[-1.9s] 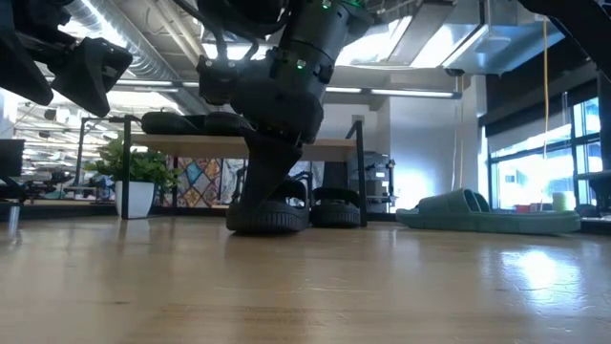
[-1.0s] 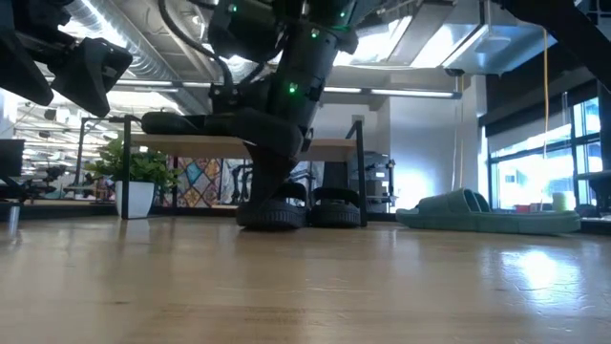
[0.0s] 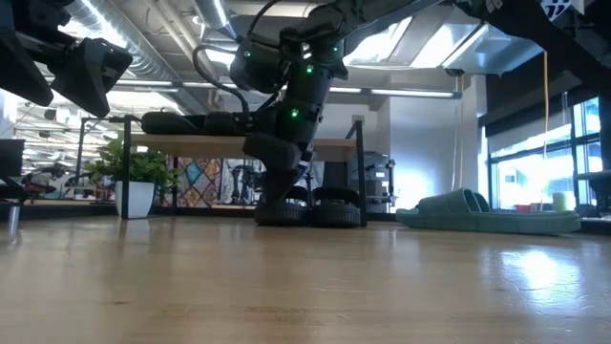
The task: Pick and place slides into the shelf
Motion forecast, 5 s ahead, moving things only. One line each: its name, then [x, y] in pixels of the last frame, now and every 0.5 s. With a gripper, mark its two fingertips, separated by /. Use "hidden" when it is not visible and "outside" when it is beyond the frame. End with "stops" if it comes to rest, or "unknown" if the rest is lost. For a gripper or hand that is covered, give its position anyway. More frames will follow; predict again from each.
robot's left gripper: [102, 112]/[50, 101] [102, 112]/[50, 101] [101, 113]/[50, 102] [101, 116]/[49, 105] [95, 135]/[44, 130] [133, 123]/[101, 123] [197, 128]/[184, 126] [214, 76]/[201, 71] [197, 67]/[188, 63] [193, 95]/[185, 94] [190, 109]/[181, 109]
robot's right gripper: [268, 207]/[269, 206] [265, 206]/[266, 206] [275, 173]/[275, 173] [378, 104]/[378, 104] [426, 80]/[425, 78] [456, 128]/[459, 116] [481, 155]/[485, 142] [466, 156]/[474, 146] [470, 163]/[476, 154] [471, 185]/[464, 176] [467, 203]/[457, 192]

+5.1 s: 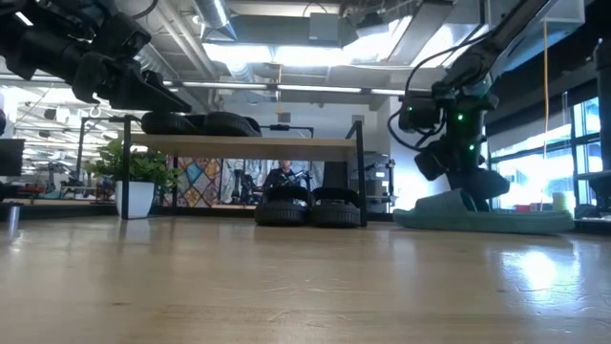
green slide sandal: [481, 211] [479, 208] [483, 158] [487, 108] [493, 86] [393, 110] [273, 152] [238, 165] [239, 185] [239, 195] [232, 196]
green slide sandal: [480, 215] [470, 214] stops
robot's left gripper: [190, 109]/[181, 109] [190, 109]/[181, 109] [190, 109]/[181, 109] [189, 109]/[181, 109] [186, 117]/[177, 115] [183, 121]/[175, 118] [183, 122]/[174, 119] [182, 123]/[174, 120] [177, 133]/[168, 130] stops
robot's right gripper: [464, 206]/[454, 195] [460, 204]/[459, 204] [479, 174]/[478, 173] [459, 112]/[459, 112] [461, 97]/[461, 97] [345, 122]/[345, 121] [249, 146]/[249, 145] [227, 155]/[228, 154] [227, 177]/[228, 174] [227, 181]/[229, 174] [221, 190]/[225, 179]

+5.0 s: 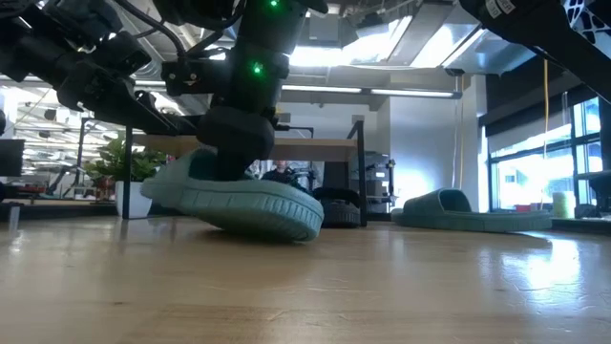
green slide sandal: [232, 196] [220, 207] [220, 207] [210, 206] [200, 205] [183, 205] [156, 208] [151, 208] stops
robot's left gripper: [176, 133]/[167, 130] [174, 136]/[165, 133] [153, 125]/[132, 108] [134, 119]/[103, 100] [136, 123]/[108, 104] [136, 123]/[108, 104] [136, 123]/[108, 104] [125, 54]/[81, 24] [154, 5]/outside [188, 21]/outside outside
robot's right gripper: [221, 190]/[225, 179] [232, 173]/[235, 159] [327, 137]/[315, 133] [352, 191]/[329, 188] [320, 238]/[301, 232] [224, 221]/[215, 216] [216, 198]/[208, 195] [291, 101]/[278, 110] [380, 96]/[370, 99] [440, 112]/[428, 115] [450, 111]/[437, 113]

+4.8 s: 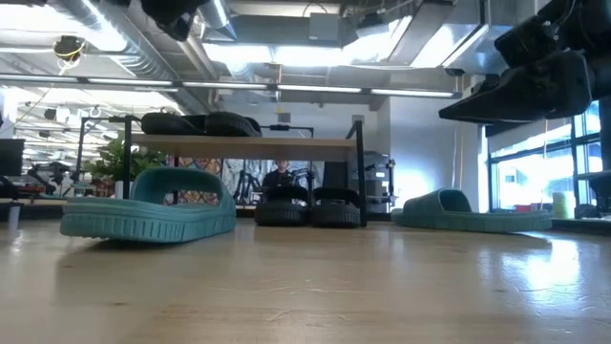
green slide sandal: [151, 208] [151, 208] [151, 208] [153, 208] [181, 206] [211, 204] [226, 204] stops
robot's left gripper: outside [194, 19]/outside [73, 188]/[5, 154] [77, 212]/[34, 200] [130, 212]/[113, 216] [188, 203]/[185, 213] [217, 201]/[219, 210] [222, 201]/[224, 209] [225, 199]/[229, 207] [232, 174]/[234, 180] [234, 52]/[234, 42]

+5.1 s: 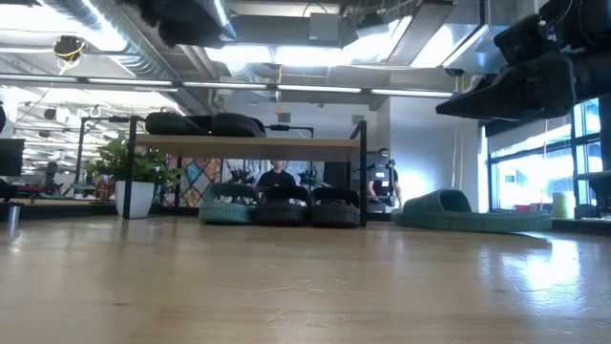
green slide sandal: [468, 213] [468, 213] [468, 213] [468, 213] [468, 213] [468, 213] [467, 213] [476, 202] [441, 170] [338, 111] [235, 53]
robot's left gripper: [224, 46]/[223, 34] [180, 62]/[170, 49] [166, 60]/[154, 44] [164, 72]/[151, 58] [163, 73]/[150, 61] [160, 84]/[147, 72] [160, 84]/[147, 72] [160, 84]/[147, 72] [160, 85]/[147, 71] [154, 82]/[137, 63] [143, 76]/[120, 53]
robot's right gripper: [443, 108]/[434, 109] [438, 107]/[433, 109] [429, 98]/[430, 95] [454, 150]/[439, 137] [445, 195]/[431, 181] [443, 204]/[429, 191] [438, 203]/[426, 190] [435, 207]/[434, 205] [462, 159]/[462, 158] [360, 25]/[360, 26] [212, 62]/[212, 63]

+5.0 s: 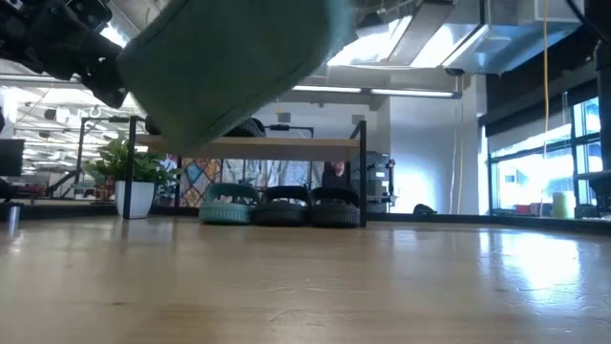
green slide sandal: [235, 53] [162, 140] [169, 176] [159, 193] [144, 205] [137, 210] stops
robot's left gripper: [143, 76]/[120, 53] [138, 90]/[115, 69] [137, 94]/[113, 74] [136, 96]/[112, 76] [132, 96]/[108, 75] outside outside outside outside [149, 16]/outside [195, 12]/outside
robot's right gripper: [212, 62]/[212, 63] [152, 122]/[153, 121] [158, 160]/[160, 158] [146, 168]/[152, 161] [142, 151]/[160, 133] [304, 33]/[302, 36] outside/[286, 6] [303, 58]/[300, 63] [443, 74]/[434, 81] [485, 87]/[472, 96] [486, 94]/[473, 97]

